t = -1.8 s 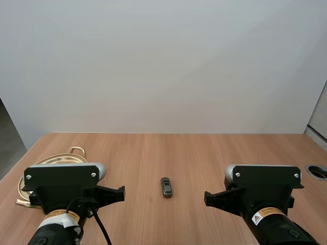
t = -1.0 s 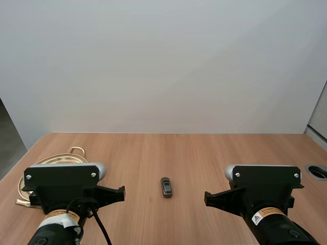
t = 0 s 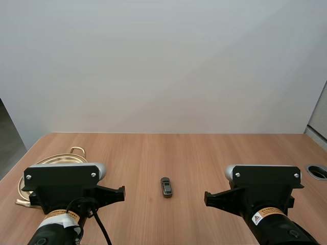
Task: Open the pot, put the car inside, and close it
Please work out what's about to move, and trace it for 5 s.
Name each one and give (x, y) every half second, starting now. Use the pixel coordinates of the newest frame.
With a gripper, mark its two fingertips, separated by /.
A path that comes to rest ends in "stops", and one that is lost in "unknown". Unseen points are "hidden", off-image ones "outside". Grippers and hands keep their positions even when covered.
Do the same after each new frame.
robot's left gripper: (95, 171)/(95, 171) (95, 171)/(95, 171) (95, 171)/(95, 171) (95, 171)/(95, 171) (95, 171)/(95, 171) (95, 171)/(95, 171) (88, 140)/(88, 140) (40, 90)/(40, 90) (37, 106)/(37, 106) outside/(25, 136) (30, 145)/(67, 151)
robot's right gripper: (234, 179)/(234, 179) (234, 179)/(234, 179) (234, 179)/(234, 179) (234, 179)/(234, 179) (234, 179)/(234, 179) (234, 179)/(234, 179) (241, 156)/(241, 156) (241, 102)/(241, 102) (243, 75)/(243, 75) (198, 90)/(221, 83) (168, 115)/(191, 113)

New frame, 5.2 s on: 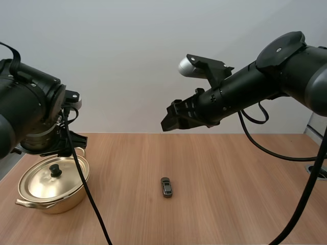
gold pot lid with black knob: (54, 177) (54, 177) (54, 177) (54, 177) (54, 177) (53, 175) (50, 161) (36, 123) (29, 116) (25, 116) (25, 116)
robot's left gripper: (24, 147)/(62, 150) (27, 166)/(63, 165) (43, 169)/(74, 170) (40, 159)/(71, 161) (39, 164)/(69, 165) (49, 170)/(60, 170) (43, 150)/(55, 150) (23, 101)/(39, 102) (11, 102)/(32, 103) stops
robot's right gripper: (164, 125)/(187, 123) (162, 123)/(185, 122) (162, 123)/(185, 122) (162, 123)/(185, 122) (162, 123)/(185, 122) (161, 122)/(184, 121) (161, 122)/(184, 121) (165, 152)/(186, 151) (165, 175)/(185, 171) (163, 187)/(183, 179) (156, 192)/(174, 181)

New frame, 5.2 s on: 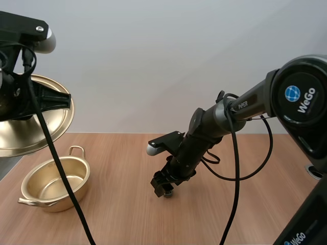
gold pot lid with black knob: (25, 116) (25, 116) (25, 116) (20, 115) (3, 107) (0, 92) (0, 92) (0, 92) (0, 92) (1, 93) (15, 110)
small gray toy car: (167, 187) (167, 187) (156, 182) (112, 161) (86, 168) (71, 168) (59, 174) (57, 172) (62, 177) (65, 181) (65, 181)
robot's left gripper: (10, 103)/(30, 105) (10, 103)/(30, 105) (8, 102)/(29, 104) (3, 102)/(25, 104) outside outside outside outside outside outside outside/(16, 88)
robot's right gripper: (156, 192)/(174, 181) (157, 199)/(173, 188) (155, 184)/(163, 179) (108, 168)/(115, 161) (83, 173)/(90, 165) (77, 171)/(84, 163) (56, 181)/(62, 171) (54, 176)/(60, 167) (54, 181)/(66, 162) (72, 138)/(77, 131) (133, 90)/(133, 90)

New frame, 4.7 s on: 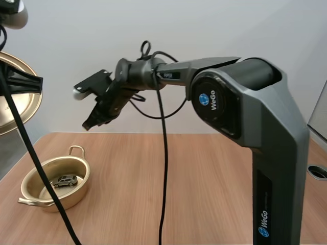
gold pot lid with black knob: (1, 94) (25, 120) (35, 138) (46, 155) (55, 170) (56, 175) (58, 175) (54, 173) stops
robot's left gripper: outside (16, 107)/(33, 109) (45, 150)/(58, 151) (51, 157)/(63, 157) (52, 160)/(64, 161) (52, 167)/(64, 167) (54, 168)/(66, 168) (46, 159)/(63, 162) (37, 152)/(66, 158) (30, 126)/(59, 137) (17, 84)/(39, 91)
robot's right gripper: (101, 119)/(101, 119) (158, 74)/(158, 74) (174, 59)/(174, 59) (176, 63)/(176, 63) (179, 57)/(179, 57) (181, 51)/(181, 51) (181, 53)/(181, 53) (180, 53)/(180, 53) (180, 53)/(180, 53) (181, 54)/(181, 54) (200, 67)/(200, 67)

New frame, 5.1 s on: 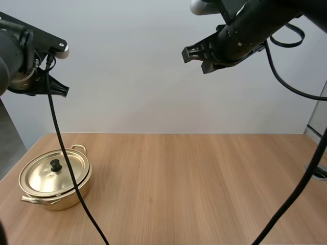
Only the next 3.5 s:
robot's left gripper: (28, 81)/(34, 83) (65, 60)/(65, 60) (76, 75)/(76, 75) (83, 112)/(83, 112) (94, 153)/(94, 153) (93, 170)/(93, 170) (97, 171)/(97, 171) (96, 171)/(97, 171)
robot's right gripper: (206, 66)/(206, 66) (226, 68)/(226, 68) (228, 104)/(228, 104) (225, 150)/(225, 150) (235, 173)/(235, 173) (241, 181)/(241, 181) stops

